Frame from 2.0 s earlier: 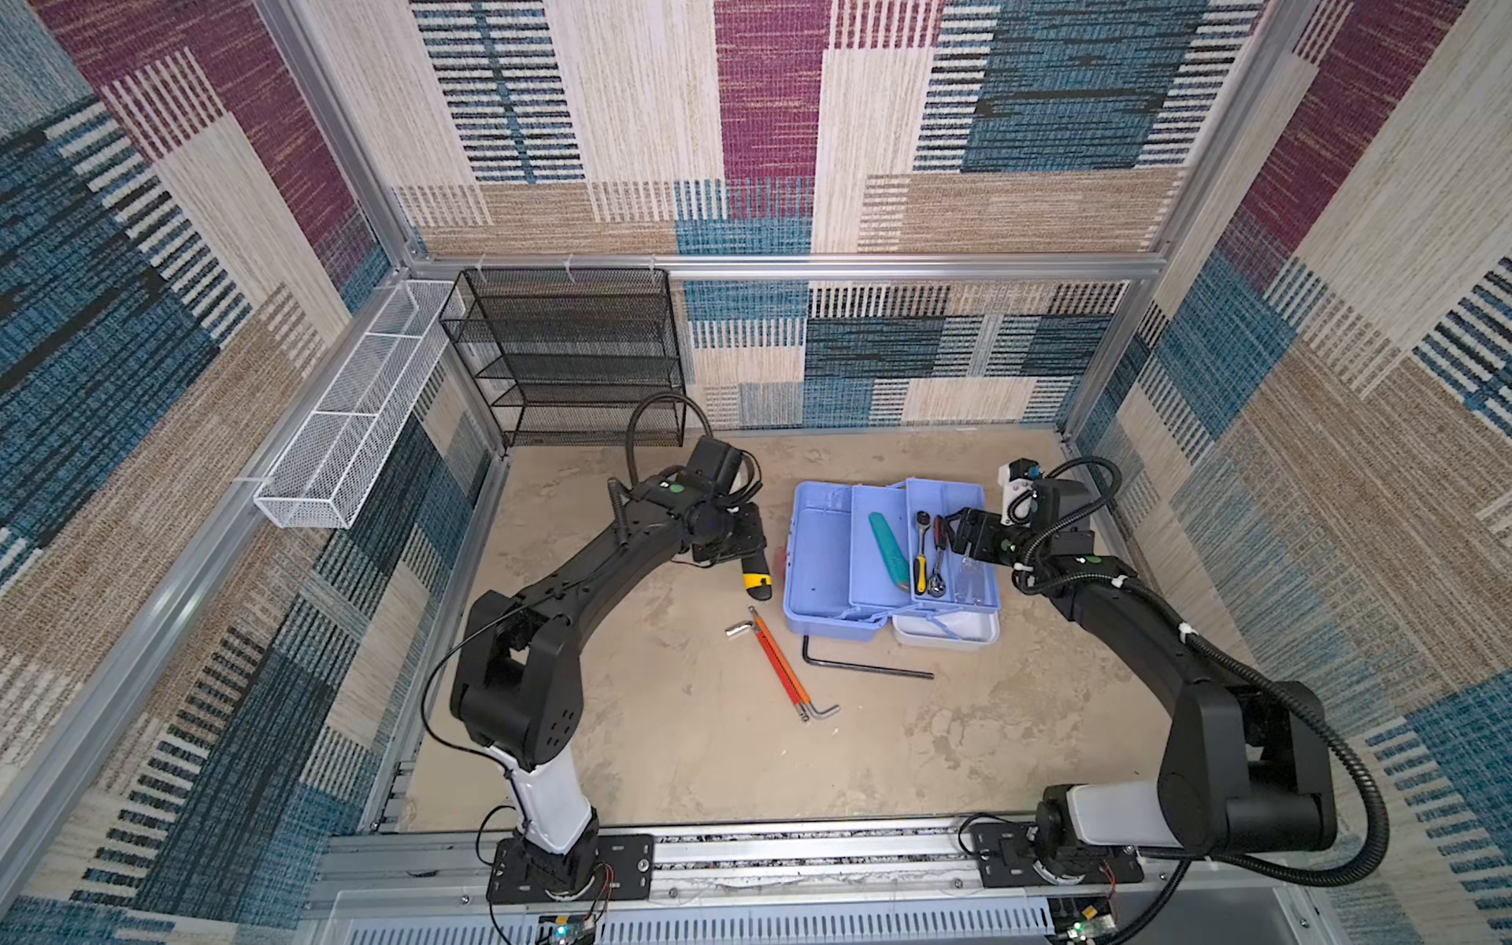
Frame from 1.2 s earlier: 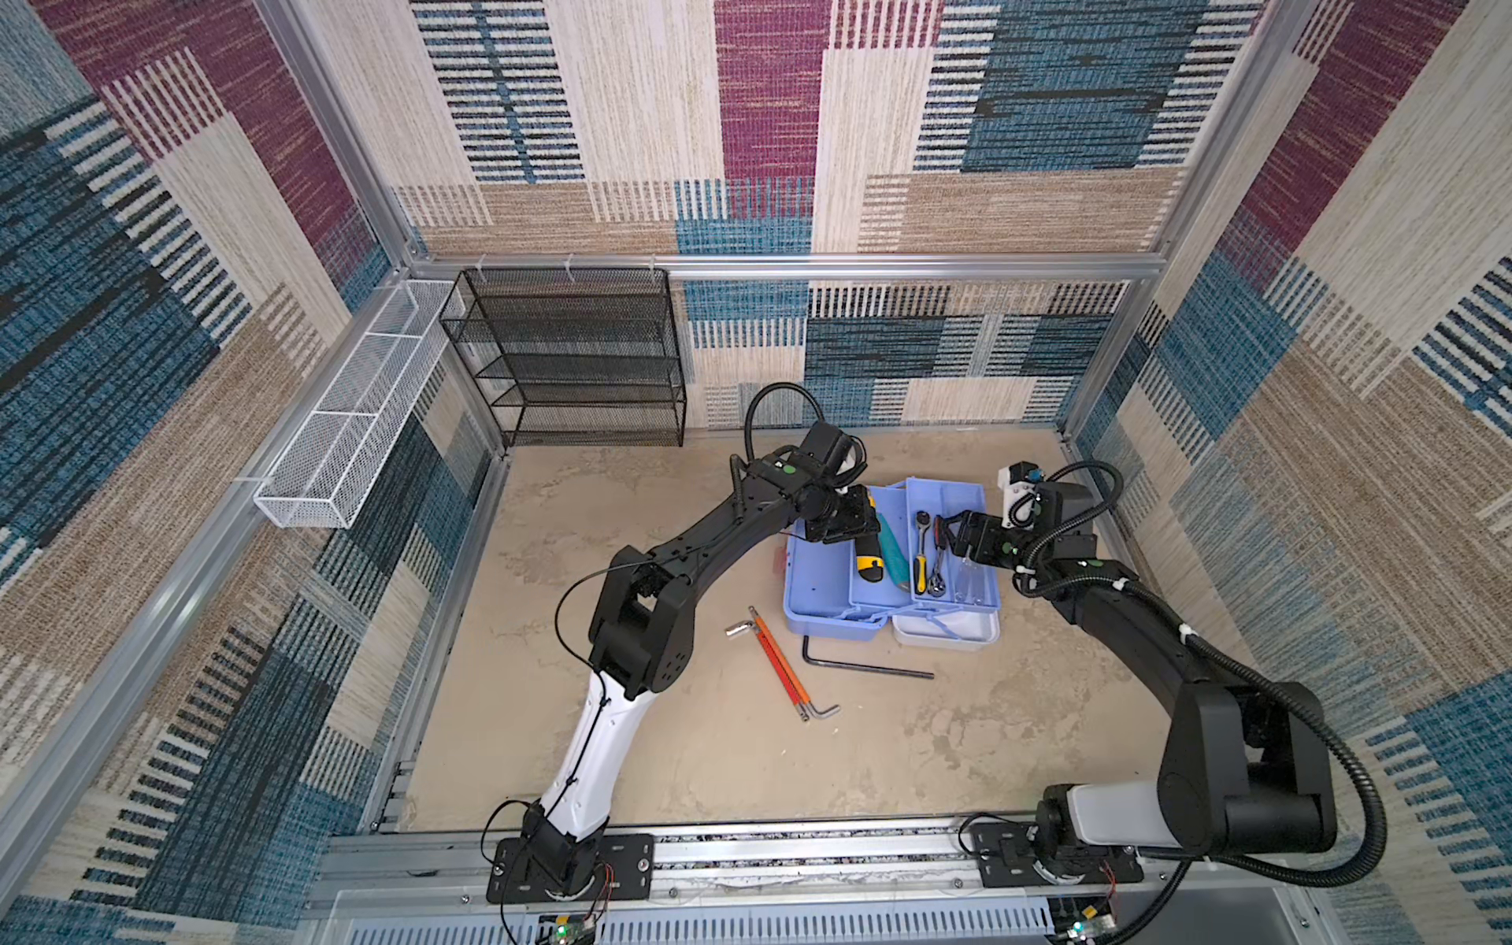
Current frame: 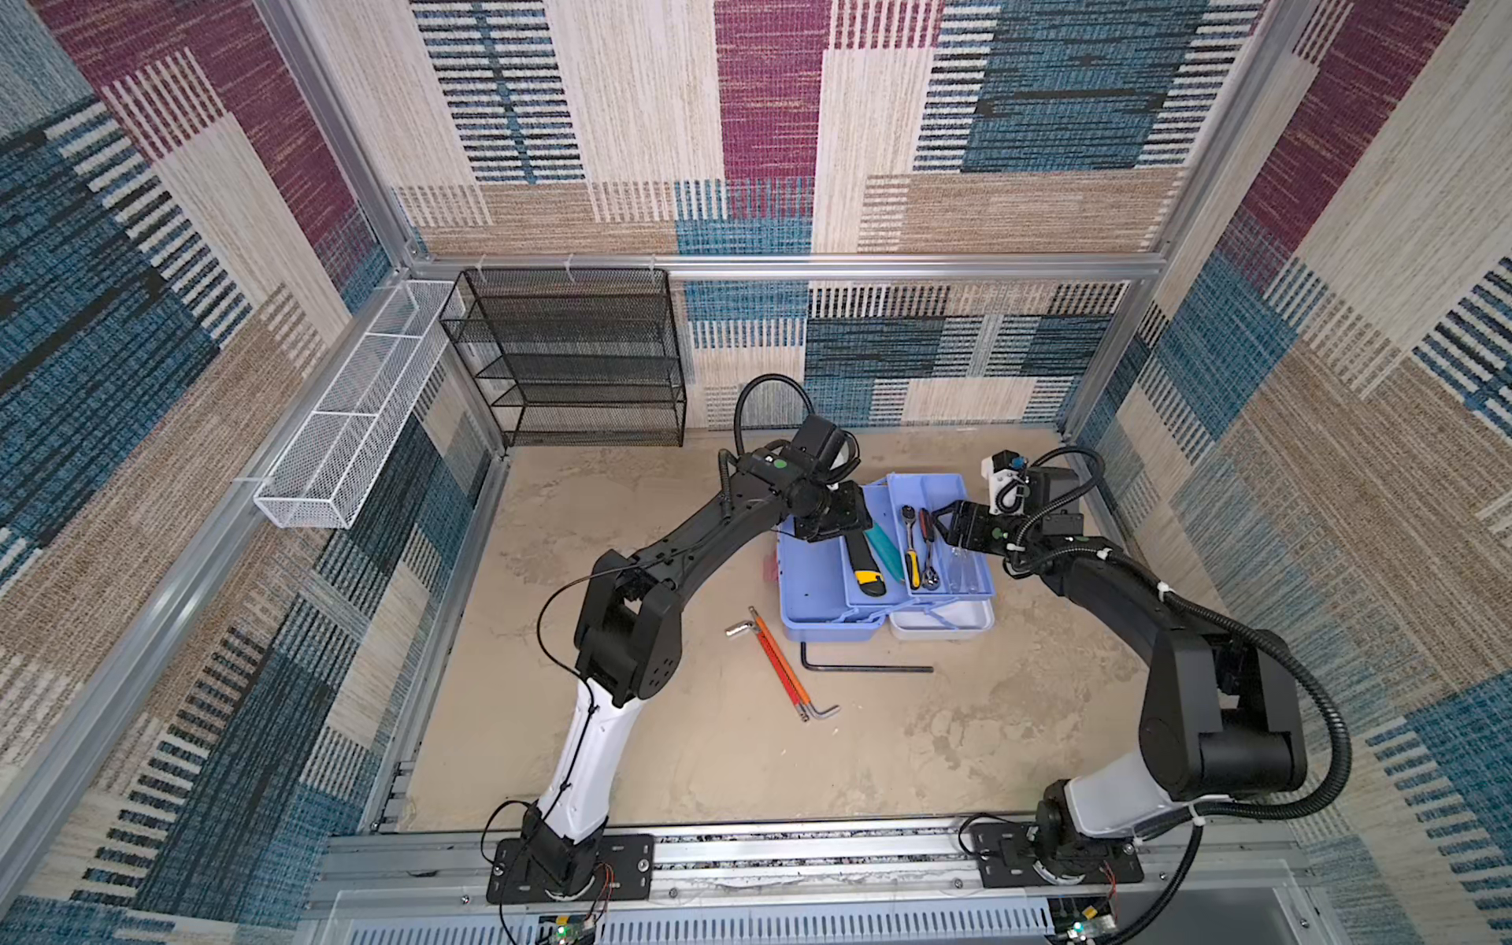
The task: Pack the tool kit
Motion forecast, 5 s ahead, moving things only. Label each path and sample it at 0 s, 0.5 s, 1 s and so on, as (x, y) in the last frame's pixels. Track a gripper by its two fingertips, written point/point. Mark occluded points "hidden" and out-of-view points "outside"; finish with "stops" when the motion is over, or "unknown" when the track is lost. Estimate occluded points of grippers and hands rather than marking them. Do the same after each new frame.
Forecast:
robot's left gripper: (844, 531)/(872, 524) (820, 555)/(848, 550) (803, 561)/(832, 554) (782, 578)/(820, 574) (816, 617)/(851, 638) (847, 650)/(870, 680) (854, 665)/(870, 690) (861, 660)/(873, 678) (853, 676)/(858, 684) (854, 680)/(856, 683) (840, 683)/(843, 687)
robot's right gripper: (933, 516)/(967, 522) (927, 499)/(957, 505) (921, 480)/(953, 487) (940, 494)/(982, 501) (953, 504)/(997, 514) (953, 512)/(998, 522) (953, 514)/(999, 523) (953, 515)/(999, 525) stops

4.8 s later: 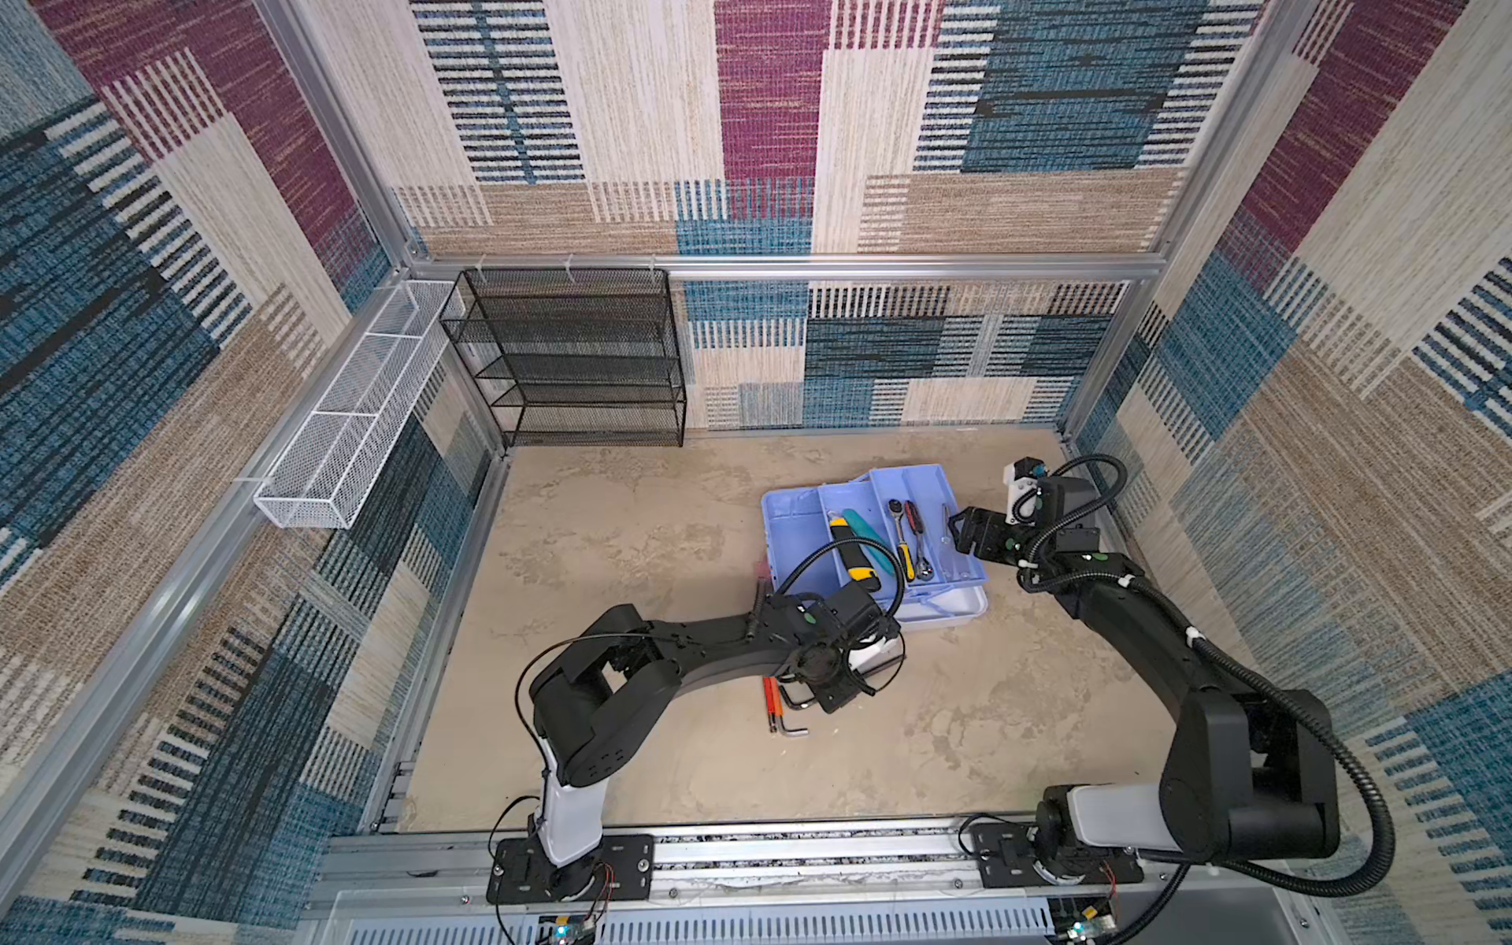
black hex key: (843, 657) (842, 659) (843, 653) (800, 616) (794, 583) (801, 553) (801, 553) (803, 564) (810, 580) stops
robot's left gripper: (842, 686)/(844, 690) (838, 681)/(841, 684) (833, 674)/(836, 677) (809, 622)/(812, 624) (798, 567)/(801, 568) (801, 549)/(804, 548) (801, 548)/(804, 546) (804, 561)/(806, 559) (805, 566)/(824, 553) (800, 557)/(831, 539) (758, 598)/(784, 591)

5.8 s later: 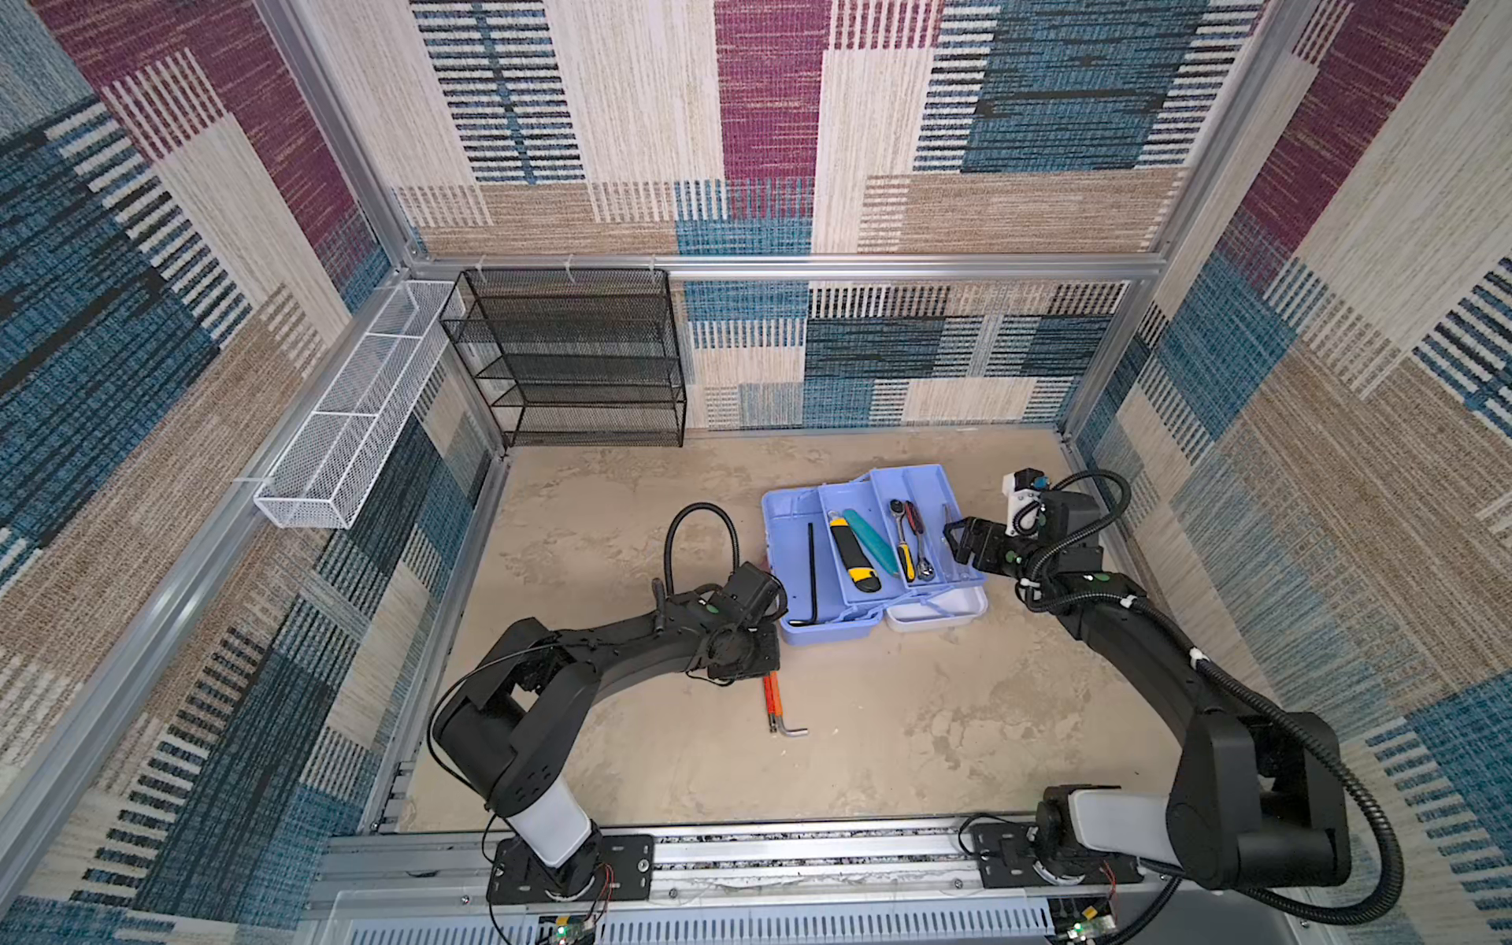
red hex key: (763, 671) (760, 672) (744, 673) (727, 674) (716, 680) (739, 653) (770, 615) (802, 577) stops
robot's left gripper: (759, 665)/(768, 663) (758, 666)/(766, 665) (739, 670)/(748, 669) (708, 675)/(724, 675) (713, 673)/(719, 673) (736, 618)/(742, 618) (791, 552)/(796, 551) (809, 557)/(813, 555) (803, 570)/(808, 569) (802, 568)/(821, 564) (801, 550)/(830, 543)

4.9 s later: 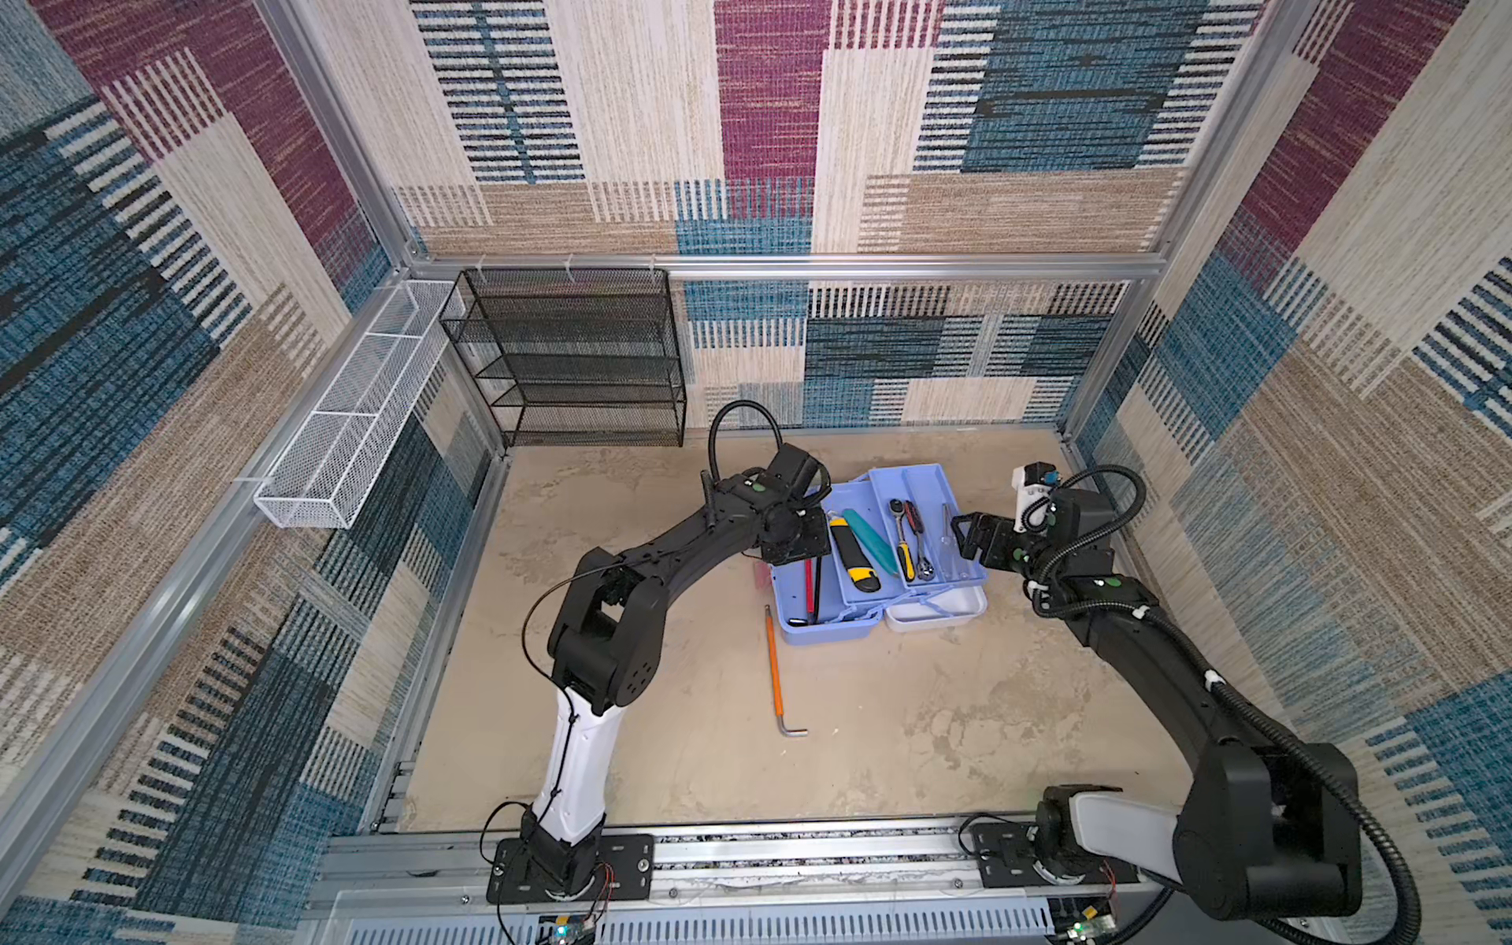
orange hex key: (775, 673) (775, 673) (775, 673) (775, 673) (775, 673) (776, 663) (781, 623) (787, 583) (792, 550) (793, 564) (794, 576)
robot's left gripper: (803, 554)/(830, 548) (772, 554)/(811, 546) (703, 607)/(746, 599) (674, 658)/(717, 649) (659, 667)/(703, 658) (652, 671)/(696, 662) (650, 660)/(695, 649) (665, 631)/(708, 620) (674, 631)/(715, 620) (679, 632)/(719, 622) (688, 625)/(725, 615)
robot's right gripper: (954, 521)/(1000, 529) (944, 519)/(989, 524) (842, 611)/(884, 610) (785, 670)/(818, 666) (765, 677)/(786, 673) (773, 679)/(776, 678) (760, 619)/(764, 618) (793, 543)/(797, 543) (791, 554)/(795, 554) (792, 566)/(798, 566) (774, 539)/(805, 537)

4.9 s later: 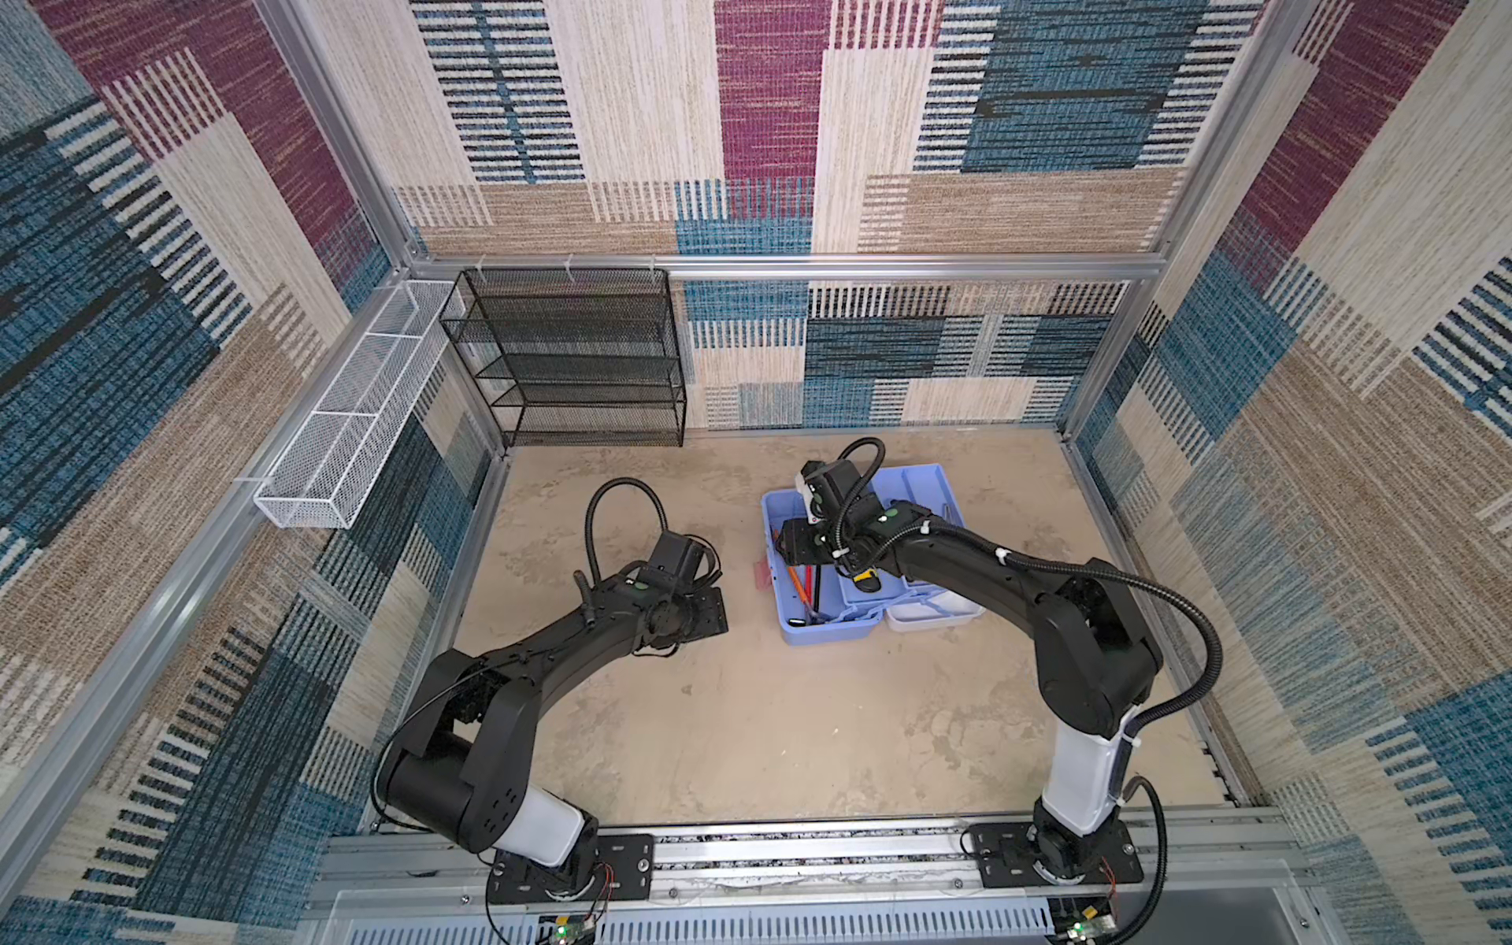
robot's left gripper: (684, 627)/(723, 617) (699, 615)/(734, 605) (699, 612)/(735, 601) (718, 607)/(754, 598) (737, 603)/(773, 595) (750, 603)/(785, 596) (762, 603)/(794, 596) (771, 600)/(800, 593) stops
robot's right gripper: (776, 544)/(804, 543) (803, 514)/(852, 505) (903, 506)/(960, 505) (948, 520)/(1001, 529) (946, 532)/(991, 546) (934, 535)/(971, 546) (933, 534)/(964, 546) (923, 527)/(952, 537) (925, 527)/(957, 538) (915, 520)/(943, 530) (886, 510)/(916, 517)

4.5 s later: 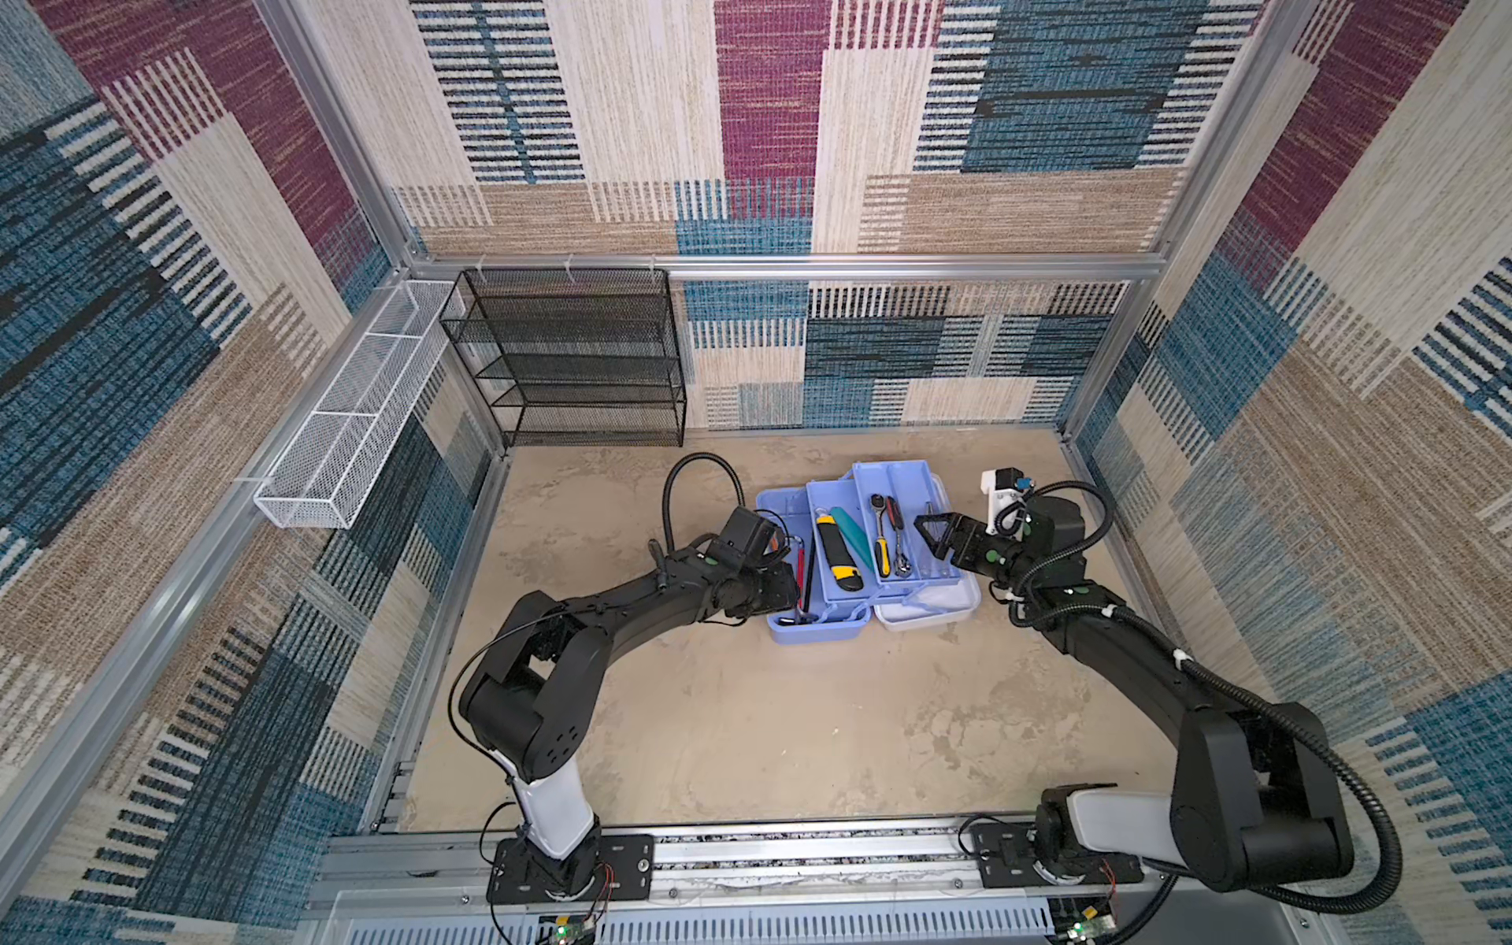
yellow and black utility knife: (836, 550) (827, 550) (808, 554) (787, 562) (777, 564) (778, 564) (797, 559) (808, 555) (808, 555) (803, 555) (794, 553)
black hex key: (808, 581) (808, 584) (786, 589) (756, 593) (746, 595) (747, 595) (764, 589) stops
red hex key: (798, 579) (801, 581) (779, 585) (749, 591) (739, 593) (739, 592) (755, 587) stops
orange hex key: (784, 576) (787, 579) (766, 582) (735, 588) (725, 590) (725, 590) (741, 587) stops
blue cantilever toolbox: (862, 553) (858, 546) (839, 551) (810, 560) (799, 562) (799, 562) (816, 556) stops
robot's left gripper: (773, 601)/(802, 595) (779, 603)/(809, 597) (756, 581)/(790, 574) (762, 568)/(796, 562) (709, 580)/(745, 573) (682, 616)/(715, 609) (721, 613)/(738, 610) (737, 612)/(754, 609) stops
robot's right gripper: (915, 520)/(943, 530) (886, 510)/(916, 517) (868, 519)/(899, 526) (861, 522)/(891, 529) (854, 524)/(883, 531) (853, 524)/(882, 530) (853, 527)/(882, 534) (869, 512)/(907, 516) (882, 516)/(919, 521) (876, 517)/(909, 521) (853, 510)/(885, 512)

